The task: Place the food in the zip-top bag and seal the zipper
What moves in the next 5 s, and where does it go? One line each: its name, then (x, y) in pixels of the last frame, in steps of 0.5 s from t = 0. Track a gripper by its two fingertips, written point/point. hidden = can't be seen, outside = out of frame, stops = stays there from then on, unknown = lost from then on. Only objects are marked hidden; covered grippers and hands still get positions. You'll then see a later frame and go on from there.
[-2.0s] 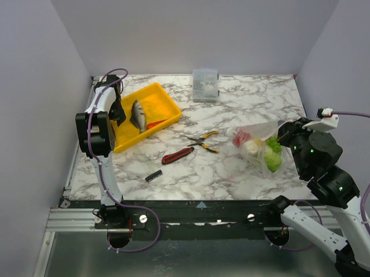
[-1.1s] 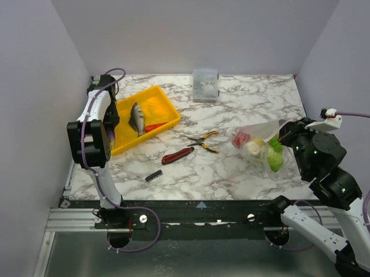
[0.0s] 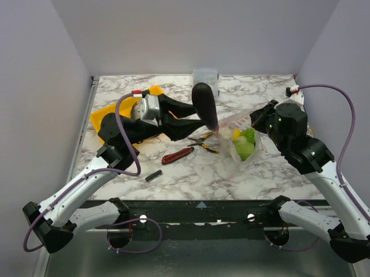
clear zip-top bag: (239, 136) (239, 137) (239, 137) (237, 136) (236, 136) (237, 137) (238, 138) (240, 140) (233, 137) (226, 134) (219, 143)
dark purple eggplant: (205, 106) (236, 132) (246, 129) (237, 132) (235, 132) (234, 133) (234, 134) (235, 136) (228, 133) (226, 129) (216, 138)
green cabbage: (244, 148) (245, 149) (244, 149) (240, 146) (240, 147) (240, 148) (242, 149) (245, 151) (240, 148) (238, 143) (230, 148)
yellow lemon: (236, 136) hidden (236, 135) (232, 134) hidden hidden (234, 141) (236, 145) (228, 151) (227, 150) (222, 159)
red tomato: (224, 133) (220, 136) hidden hidden hidden hidden hidden hidden (212, 143) (208, 150) (202, 162)
pale green celery stalk: (236, 140) (237, 141) (236, 141) (234, 140) (233, 141) (233, 142) (234, 143) (235, 145) (221, 144) (218, 145) (210, 154)
robot's left gripper: (204, 108)/(207, 117) (237, 131)/(237, 141) (243, 125)/(244, 135) (235, 110)/(240, 136) (229, 110)/(237, 134) (220, 132)/(228, 139) (226, 142)/(231, 145) (232, 148)/(235, 150) (235, 121)/(235, 121) (227, 115)/(227, 115) (223, 126)/(223, 126)
robot's right gripper: (252, 112)/(252, 112) (249, 111)/(249, 111) (247, 112)/(247, 112) (247, 111)/(247, 111) (245, 112)/(245, 112) (245, 112)/(245, 112) (242, 115)/(242, 115) (245, 117)/(245, 117) (238, 118)/(247, 117) (233, 122)/(252, 116) (244, 130)/(264, 126)

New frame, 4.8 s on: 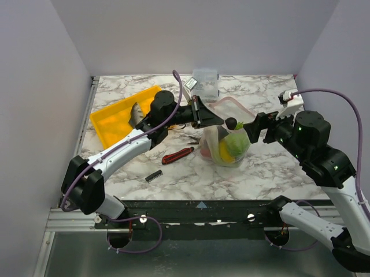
clear zip-top bag: (226, 135) (209, 154) (201, 162) (199, 163) (198, 162) (198, 162) (200, 159) (201, 158) stops
dark purple eggplant: (224, 130) (204, 150) (194, 158) (192, 156) (192, 155) (193, 154) (195, 154) (195, 154) (196, 154) (198, 153) (199, 152)
green cabbage: (236, 144) (220, 156) (212, 161) (209, 162) (209, 163) (210, 164) (212, 162) (214, 160) (215, 161) stops
yellow lemon: (227, 151) (215, 171) (208, 178) (206, 179) (205, 179) (205, 179) (208, 175) (210, 172) (212, 172) (214, 173) (214, 175)
red tomato: (206, 151) (195, 180) (189, 192) (186, 192) (185, 191) (184, 190) (188, 183) (190, 179) (190, 178) hidden hidden
pale green celery stalk: (216, 146) (202, 166) (194, 174) (192, 175) (190, 175) (191, 174) (192, 172) (193, 171) stops
robot's left gripper: (224, 120)/(224, 120) (214, 134)/(214, 134) (199, 145)/(199, 145) (196, 149)/(196, 149) (196, 150)/(196, 150) (196, 148)/(196, 148) (175, 124)/(185, 140) (209, 122)/(215, 140) (202, 117)/(209, 137) (217, 123)/(222, 138) (220, 136)/(220, 136)
robot's right gripper: (244, 124)/(265, 119) (235, 139)/(251, 130) (218, 148)/(227, 135) (224, 142)/(231, 132) (221, 143)/(222, 132) (216, 136)/(215, 134) (217, 135)/(217, 135) (219, 133)/(219, 133) (220, 134)/(220, 134) (222, 135)/(222, 135) (222, 138)/(222, 136)

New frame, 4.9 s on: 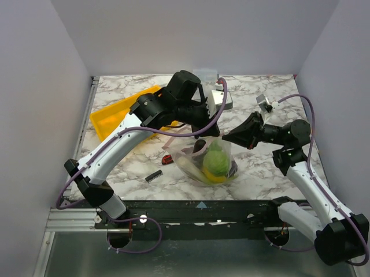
robot's left gripper: (220, 135)/(220, 135) (219, 135)/(219, 135) (218, 128)/(222, 139) (225, 125)/(229, 133) (229, 132)/(229, 132) (228, 134)/(228, 135) (224, 136)/(224, 137) (229, 133)/(229, 133) (229, 137)/(229, 137) (229, 138)/(229, 138) (220, 135)/(223, 153)
robot's right gripper: (222, 136)/(222, 136) (222, 141)/(222, 135) (222, 138)/(222, 138) (223, 138)/(223, 138) (224, 137)/(224, 137) (227, 137)/(227, 137) (229, 134)/(230, 132) (226, 143)/(226, 136) (224, 146)/(223, 137) (224, 142)/(224, 137) (225, 143)/(225, 143)

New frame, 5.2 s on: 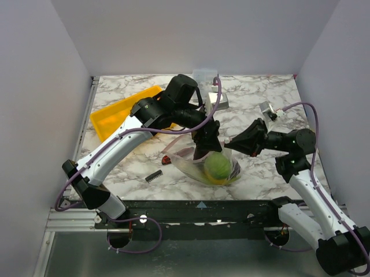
robot's left gripper: (219, 135)/(222, 149) (220, 142)/(220, 142) (220, 142)/(220, 142) (221, 141)/(221, 141) (221, 142)/(221, 142) (220, 144)/(220, 144) (220, 145)/(220, 145) (220, 146)/(220, 146) (219, 147)/(219, 147) (218, 144)/(219, 149) (224, 136)/(225, 145)
robot's right gripper: (225, 144)/(225, 143) (228, 144)/(227, 137) (229, 132)/(230, 128) (228, 136)/(229, 133) (225, 137)/(225, 137) (221, 138)/(221, 138) (216, 143)/(219, 135) (225, 148)/(227, 144) (223, 148)/(224, 147) stops

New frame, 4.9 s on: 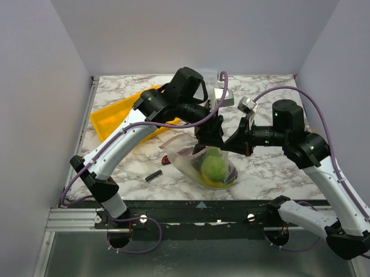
clear zip-top bag: (202, 162) (203, 161) (204, 160) (206, 161) (205, 162) (205, 162) (206, 162) (212, 160) (227, 152) (242, 143) (253, 136)
dark purple eggplant: (199, 156) (199, 156) (201, 154) (202, 155) (201, 158) (200, 160) (201, 160) (206, 157) (223, 147) (241, 135) (255, 128)
green cabbage: (214, 168) (214, 168) (216, 167) (218, 165) (219, 163) (219, 163) (220, 162) (225, 160) (239, 154) (255, 146) (267, 138)
yellow lemon: (212, 179) (213, 179) (213, 178) (214, 175) (212, 172) (211, 171) (212, 170) (215, 169) (229, 164) (244, 156) (253, 146)
pale green celery stalk: (194, 173) (195, 173) (196, 171) (197, 171) (197, 173) (197, 175) (198, 176) (202, 173) (216, 163) (233, 151) (247, 141)
dark purple onion: (230, 174) (230, 174) (231, 174) (233, 169) hidden hidden hidden hidden hidden hidden (259, 159)
robot's left gripper: (223, 136)/(225, 146) (224, 140)/(225, 145) (224, 142)/(224, 142) (219, 141)/(219, 142) (201, 149)/(201, 150) (187, 156)/(187, 157) (176, 168)/(176, 168) (176, 165)/(180, 173) (166, 129)/(179, 143) (171, 139)/(182, 154) (172, 152)/(181, 168)
robot's right gripper: (221, 147)/(221, 147) (222, 147)/(222, 147) (223, 144)/(223, 144) (225, 139)/(225, 139) (229, 138)/(229, 138) (231, 137)/(231, 137) (231, 137)/(231, 137) (236, 136)/(236, 136) (261, 129)/(261, 129) (274, 113)/(274, 113) (292, 116)/(292, 117)

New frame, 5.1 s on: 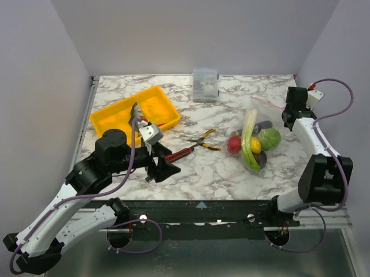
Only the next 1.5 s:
green cabbage: (269, 138) (272, 131) stops
yellow lemon: (255, 145) (257, 132) stops
red tomato: (235, 145) (236, 136) stops
dark purple onion: (260, 159) (260, 146) stops
robot's left gripper: (173, 154)/(181, 169) (173, 152)/(182, 167) (142, 128)/(158, 143) (96, 120)/(117, 135)
robot's right gripper: (297, 120)/(297, 120) (293, 122)/(303, 128) (272, 89)/(289, 97) (288, 90)/(303, 96)

